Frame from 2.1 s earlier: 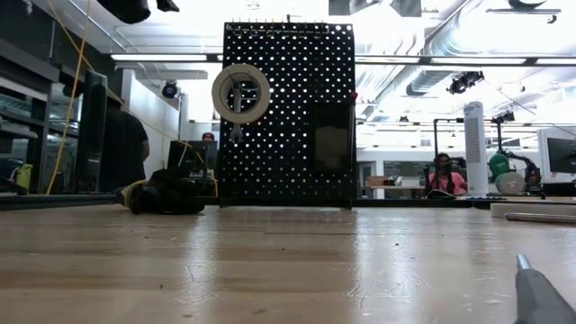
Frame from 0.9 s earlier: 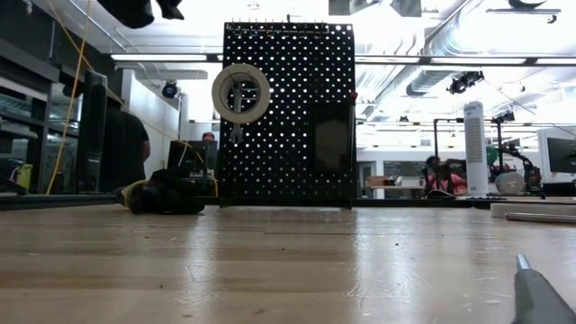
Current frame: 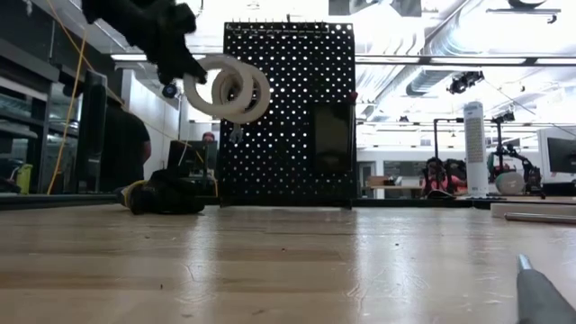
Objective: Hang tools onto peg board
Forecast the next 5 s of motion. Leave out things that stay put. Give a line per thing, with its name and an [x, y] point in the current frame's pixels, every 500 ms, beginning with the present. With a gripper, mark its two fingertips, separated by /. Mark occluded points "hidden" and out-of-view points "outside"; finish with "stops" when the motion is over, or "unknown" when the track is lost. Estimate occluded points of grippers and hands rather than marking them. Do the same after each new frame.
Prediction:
masking tape roll: [219, 86] [234, 71] [239, 85] [239, 92] stops
masking tape roll: [536, 211] [536, 211] [536, 211] [536, 211] [536, 211] [536, 211] [536, 211] [536, 211] [531, 206] [487, 171] hidden
robot's left gripper: [206, 67]/[206, 63] [224, 38]/[223, 35] [228, 73]/[227, 72] [227, 74]/[227, 73] [221, 74]/[223, 74] [217, 55]/[219, 52] [209, 22]/[213, 7] [226, 15]/outside [234, 3]/outside outside outside
robot's right gripper: outside outside outside outside outside outside [394, 27]/[403, 53] [505, 200]/[533, 201] [498, 217]/[525, 213] [487, 209]/[490, 208] outside

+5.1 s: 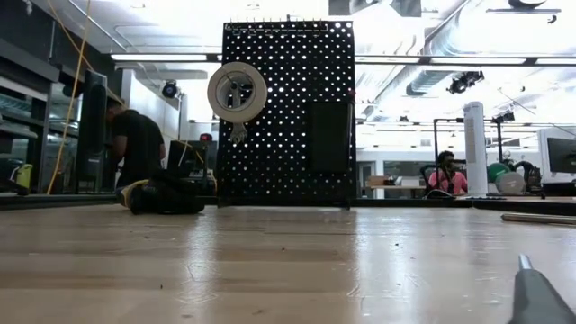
masking tape roll: hidden hidden hidden hidden hidden hidden [227, 29] [231, 72] [236, 84] [238, 93] [238, 94]
robot's left gripper: outside outside outside outside outside outside [219, 15]/[218, 8] [223, 65]/[223, 61] [228, 65]/[228, 63] [225, 72]/[226, 67] [217, 65]/[219, 57]

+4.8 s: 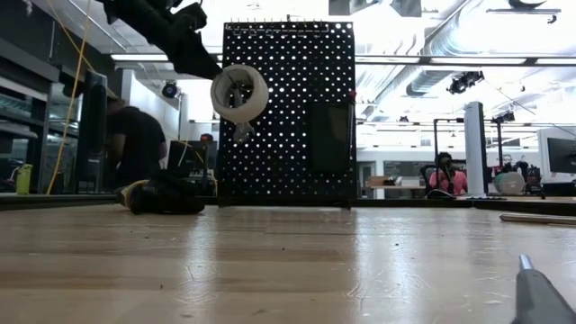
silver ratchet handle: [556, 219] [556, 219] [556, 219] [556, 219] [556, 218] [542, 217] [484, 219] [484, 219] [485, 219] [483, 218] [469, 217]
robot's left gripper: [221, 68]/[223, 62] [212, 63]/[214, 52] [206, 8]/outside outside outside outside outside outside outside outside outside
robot's right gripper: outside outside [432, 77]/[441, 88] [550, 210]/[563, 209] [547, 242]/[554, 236] [500, 214]/[500, 214] [406, 134]/[406, 134] [473, 169]/[489, 176] [491, 230]/[530, 233] [535, 249]/[539, 248] [489, 212]/[489, 212]

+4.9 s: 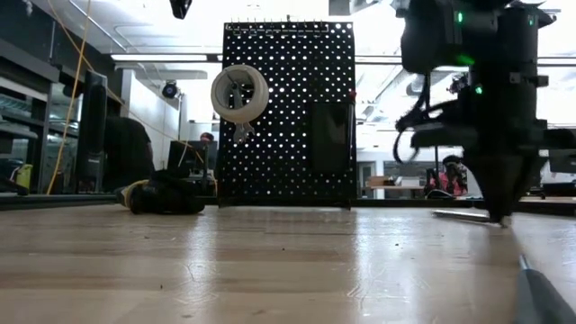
silver ratchet handle: [472, 217] [457, 217] [443, 217] [428, 218] [463, 221] [482, 220] [474, 218] stops
robot's left gripper: outside outside outside outside outside outside [276, 12]/outside [386, 113]/[386, 113] [439, 168]/[439, 168] [427, 178]/[427, 178] [430, 188]/[430, 188]
robot's right gripper: [503, 224]/[503, 224] [458, 152]/[458, 152] [392, 177]/[404, 182] [367, 208]/[390, 211] [409, 238]/[410, 238] [399, 175]/[399, 175] [496, 143]/[496, 143] [525, 87]/[525, 87] [486, 60]/[486, 60] [467, 40]/[467, 40] [468, 42]/[468, 42]

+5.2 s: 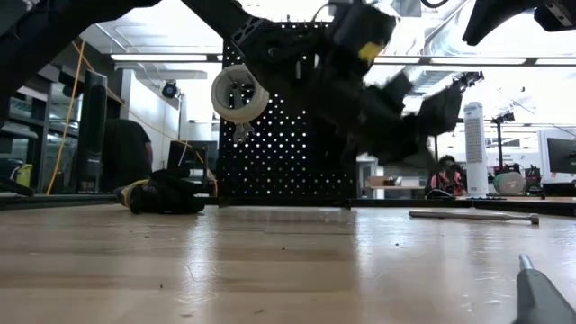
silver ratchet handle: [473, 217] [473, 217] [472, 216] [473, 216] [473, 216] [473, 216] [473, 216] [476, 216] [443, 159] [409, 102] [389, 68]
robot's left gripper: [438, 160]/[438, 160] [430, 178]/[430, 178] [421, 202]/[421, 202] [422, 196]/[422, 196] [428, 172]/[428, 172] [430, 177]/[430, 177] [432, 173]/[432, 173] [408, 117]/[408, 117] outside outside outside
robot's right gripper: [468, 43]/[468, 43] [466, 43]/[466, 43] [470, 40]/[470, 40] [524, 117]/[524, 117] [501, 165]/[517, 161] [527, 205]/[536, 199] [512, 229]/[523, 227] [527, 238]/[527, 238] [521, 220]/[522, 220] [484, 177]/[484, 177] [393, 56]/[393, 56]

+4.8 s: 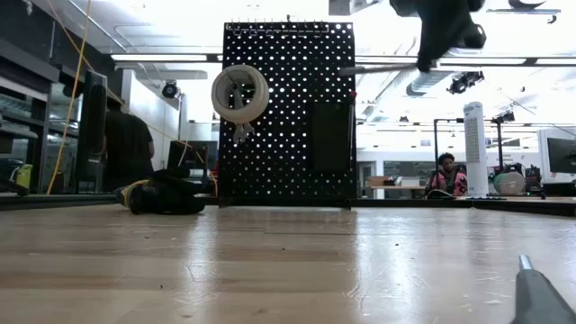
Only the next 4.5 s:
silver ratchet handle: [389, 68] hidden hidden hidden hidden hidden [287, 2] [288, 2] hidden [329, 39]
robot's left gripper: outside outside outside outside outside outside outside outside outside [267, 0]/outside
robot's right gripper: [425, 78]/[425, 78] [349, 28]/[349, 28] outside outside outside outside outside outside outside outside

